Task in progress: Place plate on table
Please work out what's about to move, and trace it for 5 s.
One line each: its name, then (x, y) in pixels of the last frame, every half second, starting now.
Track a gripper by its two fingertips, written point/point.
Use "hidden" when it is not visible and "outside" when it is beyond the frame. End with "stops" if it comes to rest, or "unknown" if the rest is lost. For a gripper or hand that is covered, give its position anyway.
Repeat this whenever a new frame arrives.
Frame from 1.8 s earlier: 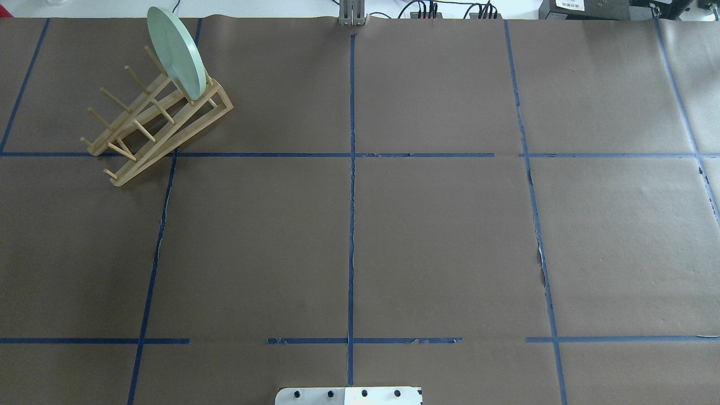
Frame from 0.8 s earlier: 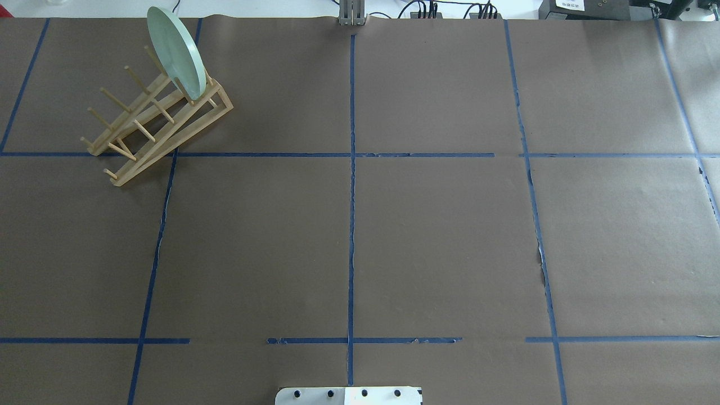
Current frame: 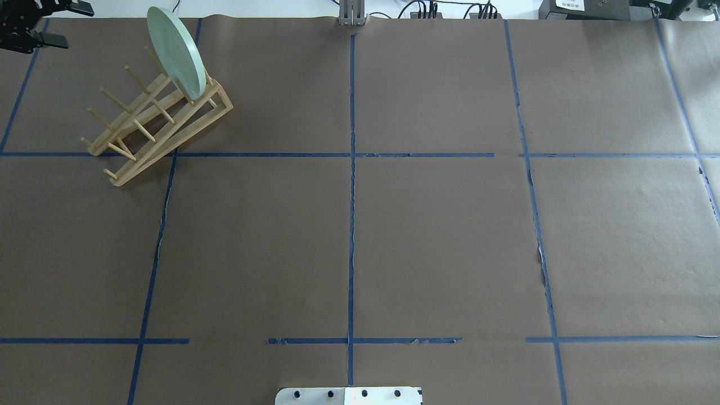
pale green plate: (177, 53) (177, 53) (177, 53) (177, 53) (177, 53) (177, 53) (178, 53) (179, 53) (180, 53) (176, 52) (161, 29)
robot's left gripper: (68, 41)/(94, 13) (127, 44)/(140, 5) (157, 43)/(169, 4) (172, 39)/(180, 15) (177, 33)/(181, 21) (181, 34)/(185, 23) (184, 28)/(185, 26) (183, 23)/(183, 21) (179, 21)/(180, 19) (171, 20)/(172, 18) (157, 0)/outside

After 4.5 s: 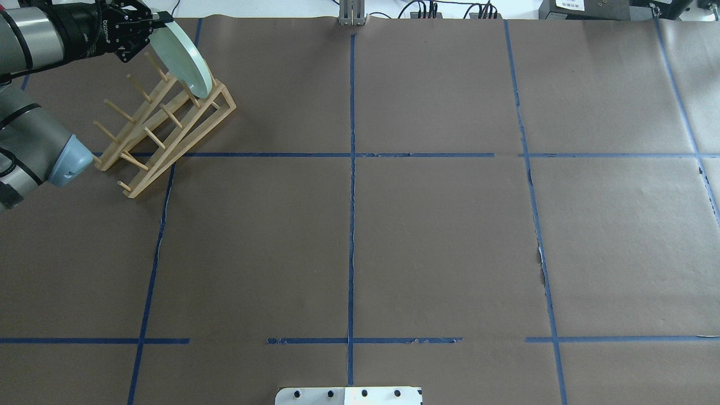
pale green plate: (178, 54) (162, 31) (147, 10) (142, 0) (160, 0) (210, 53) (229, 121) (231, 154) (232, 164) (243, 177) (252, 194)
robot's left gripper: (172, 20)/(172, 19) (160, 5)/(160, 3) outside outside outside (230, 1)/outside (279, 124)/(280, 124) (276, 171)/(278, 171) (275, 188)/(276, 189) (279, 202)/(280, 202) (272, 197)/(299, 209)

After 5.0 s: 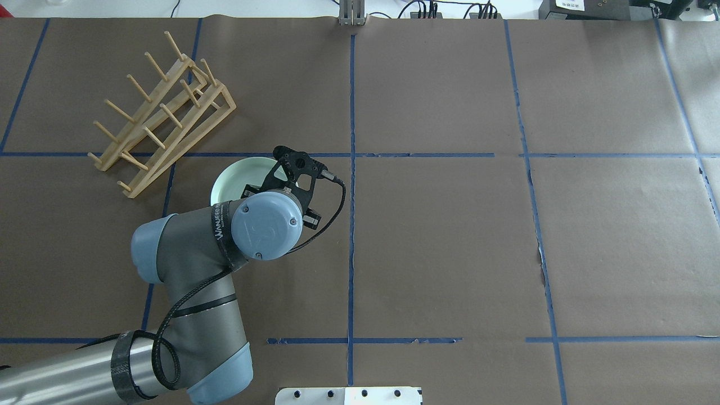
robot's left gripper: (271, 196)/(299, 209) (269, 185)/(311, 204) (211, 115)/(259, 126) (74, 48)/(126, 58) outside outside outside outside outside outside outside

